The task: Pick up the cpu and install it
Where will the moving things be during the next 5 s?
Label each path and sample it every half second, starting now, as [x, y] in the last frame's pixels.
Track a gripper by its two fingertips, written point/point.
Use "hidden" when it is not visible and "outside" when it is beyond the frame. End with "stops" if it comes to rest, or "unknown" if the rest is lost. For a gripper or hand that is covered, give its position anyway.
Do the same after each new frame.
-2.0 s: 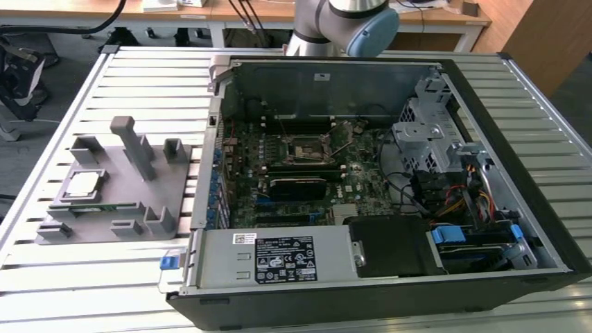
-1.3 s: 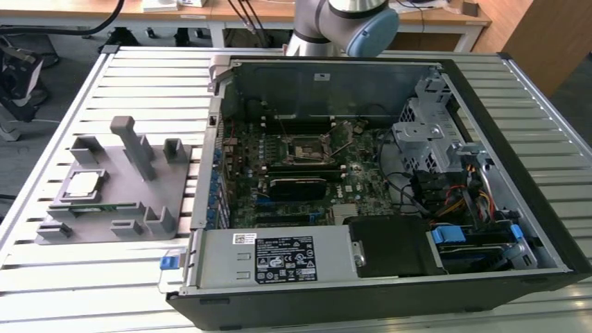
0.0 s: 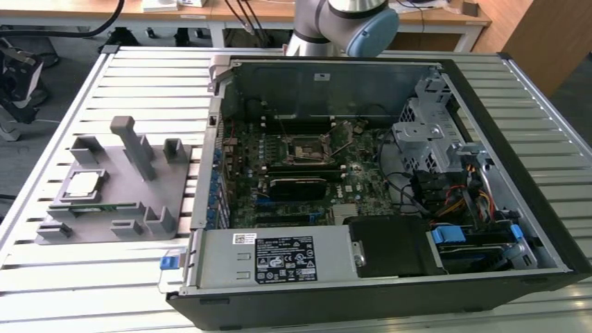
gripper: [33, 125]/[33, 125] [35, 128]/[35, 128] [38, 131]/[38, 131] [41, 135]/[38, 135] [51, 138]/[30, 138] [57, 141]/[26, 141] [63, 143]/[22, 144] [64, 146]/[24, 147] [65, 148]/[25, 149] [67, 149]/[27, 152] [69, 150]/[28, 154]

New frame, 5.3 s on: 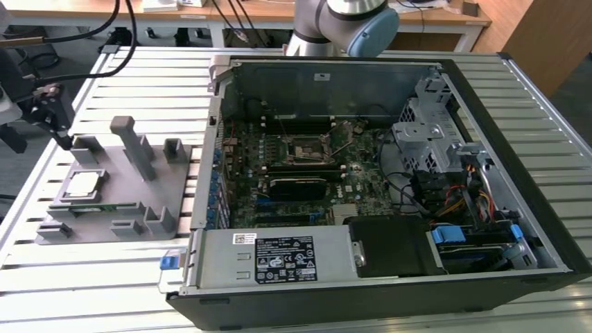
gripper: [69, 152]/[29, 155] [72, 154]/[32, 158] [73, 156]/[33, 159] [74, 158]/[35, 161] [75, 160]/[36, 163] [79, 162]/[36, 165] [82, 165]/[39, 168] [84, 168]/[42, 171] [87, 171]/[45, 174] stops

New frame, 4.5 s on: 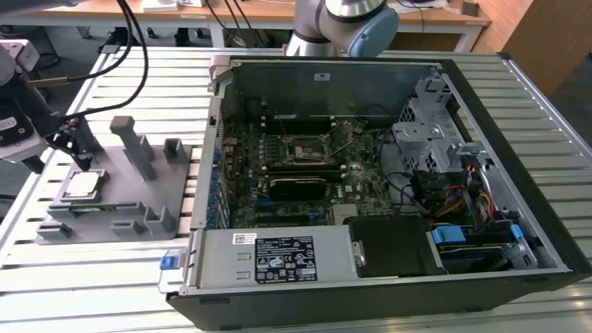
gripper: [87, 172]/[46, 175] [88, 173]/[47, 176] [90, 174]/[50, 177] [92, 175]/[52, 178] [93, 176]/[53, 179] [94, 179]/[55, 182] [96, 180]/[57, 183] [97, 180]/[58, 183] [98, 182]/[61, 185] stops

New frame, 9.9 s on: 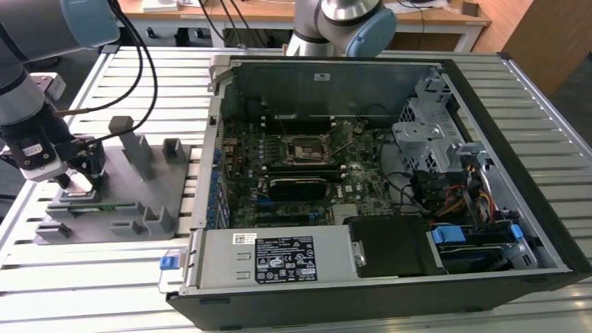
square silver CPU: [80, 183] [78, 181] [75, 179] [74, 177] [72, 176] [71, 175] [69, 173] [68, 171] [66, 169] [63, 167] [61, 165]
gripper: [98, 189]/[71, 190] [97, 187]/[70, 189] [95, 186]/[68, 187] [94, 184]/[67, 185] [92, 182]/[65, 184] [92, 181]/[64, 183] [90, 180]/[63, 181] [89, 178]/[61, 179] [87, 176]/[59, 177] [85, 173]/[57, 175] [83, 171]/[55, 173]

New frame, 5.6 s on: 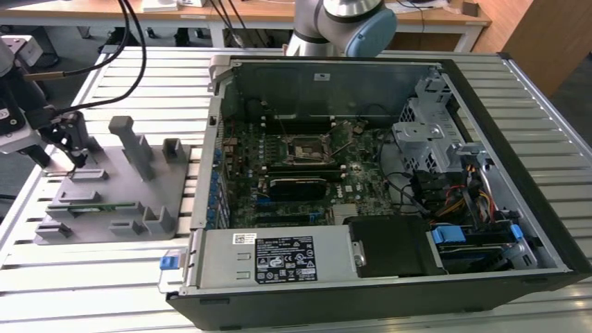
square silver CPU: [58, 162] [58, 161] [57, 159] [56, 157] [54, 156] [53, 155] stops
gripper: [81, 169]/[53, 170] [80, 167]/[51, 169] [79, 166]/[50, 168] [78, 165]/[49, 166] [77, 164]/[48, 165] [77, 163]/[47, 165] [76, 162]/[47, 164] stops

